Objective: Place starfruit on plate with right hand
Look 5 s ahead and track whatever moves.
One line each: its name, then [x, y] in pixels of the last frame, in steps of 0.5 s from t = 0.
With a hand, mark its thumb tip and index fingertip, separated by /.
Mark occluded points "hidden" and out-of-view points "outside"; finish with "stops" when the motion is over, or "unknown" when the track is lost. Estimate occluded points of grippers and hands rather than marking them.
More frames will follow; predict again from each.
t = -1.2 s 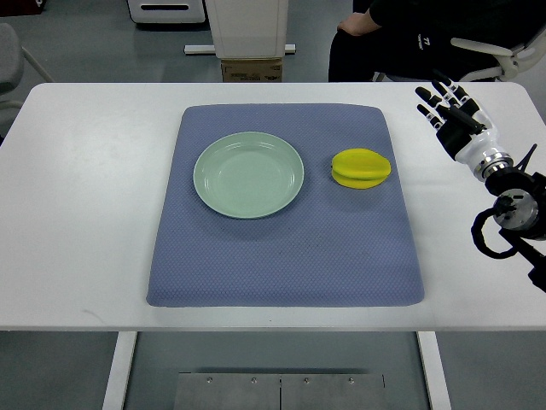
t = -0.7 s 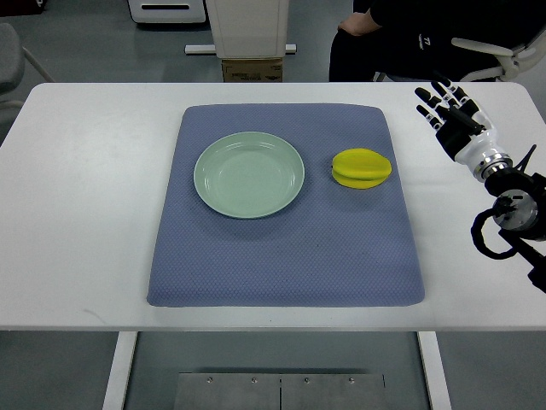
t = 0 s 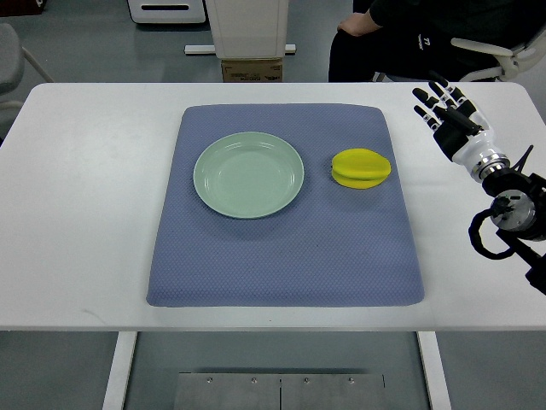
yellow starfruit: [361, 168] [361, 168] [361, 168] [361, 168] [361, 168] [361, 168] [361, 168] [361, 168] [361, 169] [360, 170] [360, 150]
right robot hand: [435, 108]/[431, 73] [436, 99]/[431, 63] [442, 89]/[445, 56] [418, 111]/[419, 74] [388, 140]/[383, 97] [358, 169]/[347, 121] [356, 181]/[345, 133] [361, 190]/[350, 143] [360, 191]/[352, 150] [357, 180]/[352, 150] [356, 161]/[352, 130]

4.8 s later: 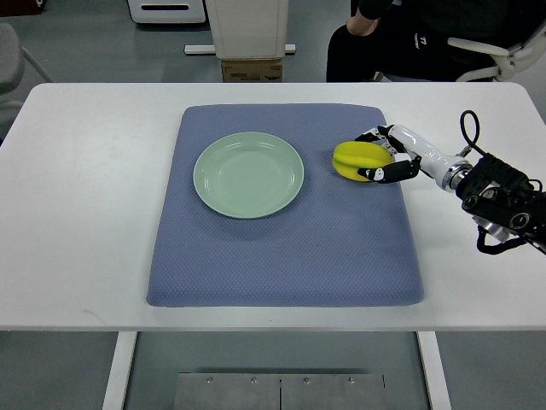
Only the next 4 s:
yellow starfruit: [363, 161] [357, 134] [333, 119] [271, 148] [256, 168] [264, 164] stops
right robot hand: [358, 172]/[354, 142] [353, 146]/[349, 115] [329, 132]/[326, 99] [269, 161]/[263, 127] [254, 180]/[247, 146] [256, 174]/[248, 125] [289, 116]/[298, 69] [364, 80]/[388, 54] [402, 82]/[427, 66]

